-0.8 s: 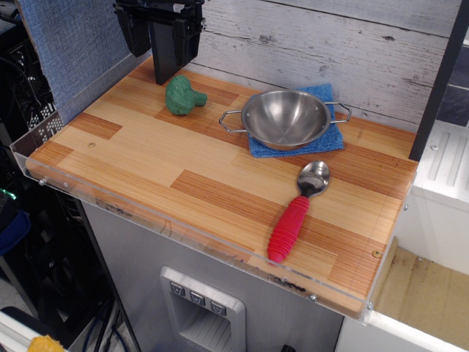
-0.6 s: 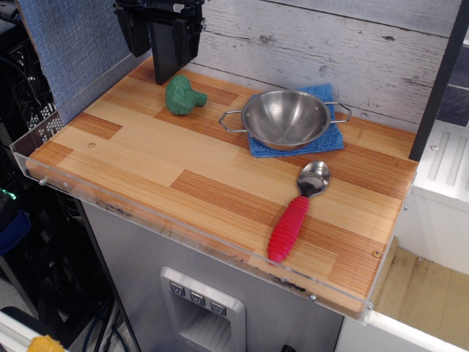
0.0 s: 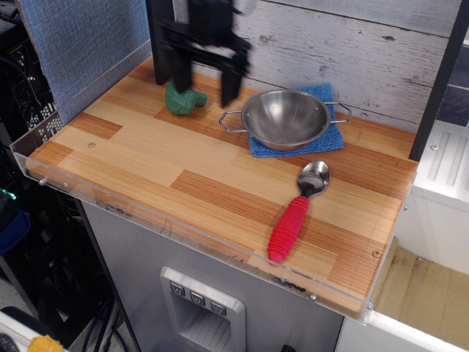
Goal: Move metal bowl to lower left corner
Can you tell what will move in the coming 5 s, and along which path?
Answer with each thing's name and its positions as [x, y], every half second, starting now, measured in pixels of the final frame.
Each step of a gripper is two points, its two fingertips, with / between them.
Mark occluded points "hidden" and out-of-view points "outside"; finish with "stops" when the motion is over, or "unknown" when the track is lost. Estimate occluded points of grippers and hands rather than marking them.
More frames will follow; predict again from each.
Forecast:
metal bowl with handles: [286, 120] [286, 120] [286, 120] [286, 120] [286, 120] [284, 119] [278, 117] [244, 115] [171, 113] [98, 110] [97, 115]
black robot gripper: [182, 92]/[228, 103] [229, 102]/[275, 118] [264, 112]/[308, 132] [279, 123]/[322, 145] [290, 134]/[325, 155] [296, 141]/[315, 155] [298, 133]/[309, 140] [264, 123]/[272, 128] [189, 117]/[198, 122] [114, 111]/[123, 115] [112, 119]/[121, 123]

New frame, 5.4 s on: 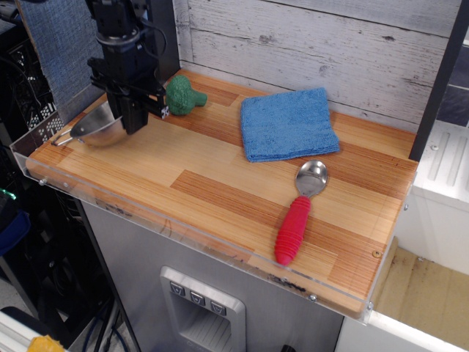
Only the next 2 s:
black robot gripper: [125, 128]/[134, 133] [122, 131]/[133, 136] [119, 135]/[136, 142] [112, 115]/[149, 130] [112, 87]/[154, 102]

